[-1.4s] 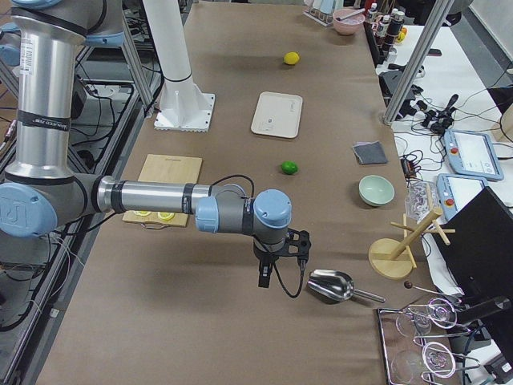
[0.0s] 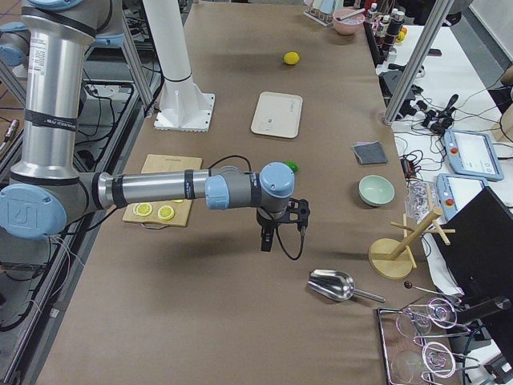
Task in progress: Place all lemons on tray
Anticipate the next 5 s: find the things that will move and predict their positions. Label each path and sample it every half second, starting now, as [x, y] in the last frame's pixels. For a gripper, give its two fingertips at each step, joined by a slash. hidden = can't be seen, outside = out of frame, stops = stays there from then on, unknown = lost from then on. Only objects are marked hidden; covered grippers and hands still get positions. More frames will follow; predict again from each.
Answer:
green lime: [289, 168] [289, 168] [289, 168] [289, 168] [289, 168] [289, 168] [289, 166] [289, 160] [289, 154] [288, 145] [285, 135]
left gripper: [265, 250]/[267, 239] [271, 223]/[273, 213] [276, 196]/[279, 186] [281, 177]/[284, 168] [284, 177]/[286, 167] [287, 177]/[288, 167] [289, 175]/[289, 165] [290, 168]/[289, 159] [291, 161]/[289, 152] [290, 152]/[287, 144] [287, 141]/[284, 134]
right gripper: outside outside outside [298, 31]/[298, 25] [297, 40]/[297, 34] [296, 48]/[296, 43] [295, 55]/[295, 50] [293, 58]/[293, 53] [292, 61]/[292, 56] [292, 60]/[292, 54] [292, 55]/[293, 50]

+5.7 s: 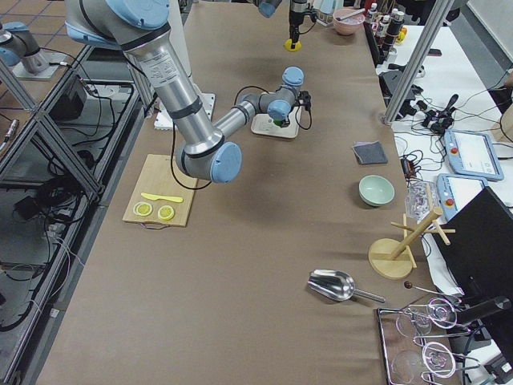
yellow lemon: [293, 46] [292, 56] [292, 67] [287, 80] [280, 92] [275, 103] stops
left gripper: [284, 127]/[280, 120] [290, 142]/[286, 134] [297, 157]/[293, 148] [292, 176]/[288, 166] [284, 195]/[281, 185] [278, 215]/[275, 204] [286, 238]/[283, 226] [294, 256]/[291, 244] [300, 262]/[298, 250] [304, 265]/[303, 253] [303, 262]/[302, 250]
right gripper: [293, 49]/[293, 43] [293, 60]/[293, 54] [293, 71]/[293, 66] [287, 84]/[287, 78] [281, 97]/[281, 90] [277, 107]/[276, 100] [284, 99]/[282, 92] [290, 86]/[288, 79] [291, 56]/[291, 49] [290, 31]/[291, 25] [284, 19]/[284, 14]

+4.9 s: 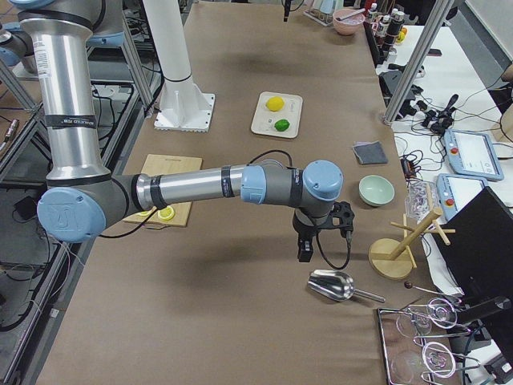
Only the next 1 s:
left gripper: [305, 261]/[304, 249] [299, 265]/[299, 253] [297, 270]/[296, 257]
right gripper: [285, 22]/[286, 16] [279, 12]/[280, 7] [275, 6]/[276, 2]

